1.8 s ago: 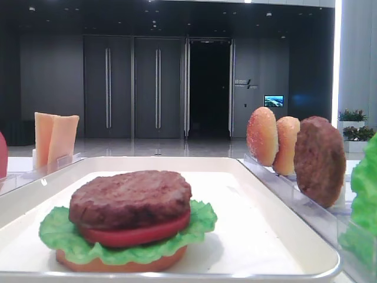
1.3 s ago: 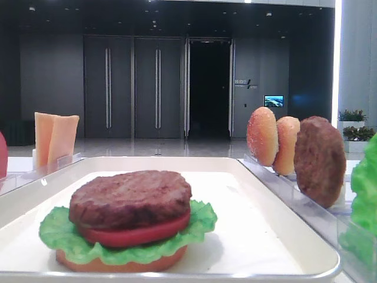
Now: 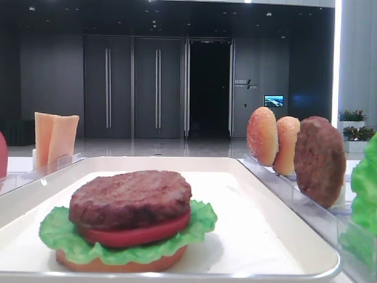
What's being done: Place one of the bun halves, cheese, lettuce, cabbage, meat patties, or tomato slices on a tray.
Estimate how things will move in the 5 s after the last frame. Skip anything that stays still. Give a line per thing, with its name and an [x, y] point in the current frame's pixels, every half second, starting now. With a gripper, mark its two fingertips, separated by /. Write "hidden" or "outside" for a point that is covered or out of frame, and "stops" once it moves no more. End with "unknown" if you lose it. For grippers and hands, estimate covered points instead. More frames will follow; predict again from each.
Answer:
robot's left gripper: outside outside outside outside outside/[21, 55] outside/[29, 85] [29, 86]/[67, 86] [54, 104]/[93, 105] [55, 117]/[94, 118] [54, 118]/[92, 120] [54, 135]/[90, 138]

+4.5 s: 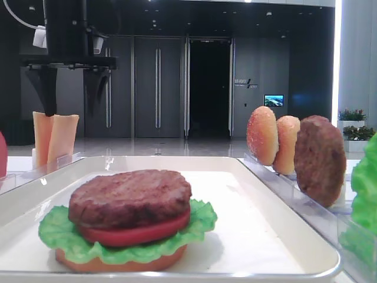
orange cheese slice: [62, 142] [62, 142] [63, 142] [63, 143] [62, 142] [64, 135] [68, 111] [72, 78] [77, 51] [90, 51] [103, 56]
robot's left gripper: [54, 118]/[92, 120] [54, 136]/[90, 139] [56, 144]/[79, 147] [61, 145]/[71, 146] [63, 145]/[66, 146] [65, 137]/[67, 137] [67, 109]/[70, 109] [75, 71]/[78, 71] [71, 42]/[73, 42] [89, 43]/[92, 42] [113, 49]/[118, 48]

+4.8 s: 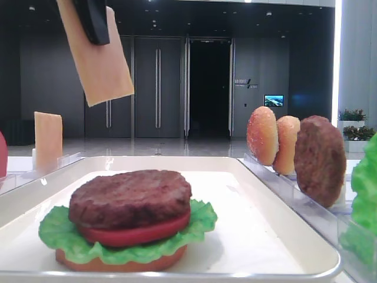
orange cheese slice: [97, 52] [112, 63] [128, 74] [133, 90] [125, 112] [137, 130] [137, 141] stops
robot's left gripper: [100, 50]/[103, 49] [118, 65]/[122, 63] [151, 78]/[155, 75] [147, 82]/[150, 79] [130, 116]/[134, 112] [152, 126]/[155, 122] [151, 137]/[154, 134] [150, 139]/[154, 135] stops

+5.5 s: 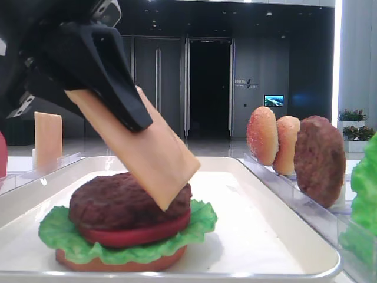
orange cheese slice: [136, 144] [131, 148] [126, 152] [121, 157] [114, 167] [114, 182] [115, 186] stops
robot's left gripper: [147, 143]/[155, 135] [142, 148]/[159, 132] [127, 158]/[157, 131] [108, 172]/[149, 138] [87, 171]/[129, 141] [59, 164]/[101, 136] [39, 140]/[78, 116] [15, 76]/[49, 57] [5, 26]/[38, 11] outside/[23, 19] outside

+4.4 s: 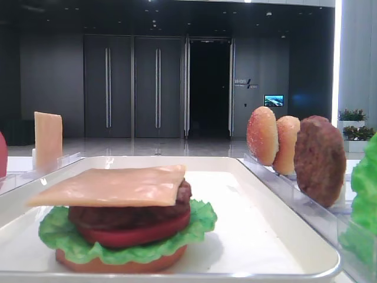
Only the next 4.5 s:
robot's left gripper: outside/[28, 16] outside outside outside outside outside stops

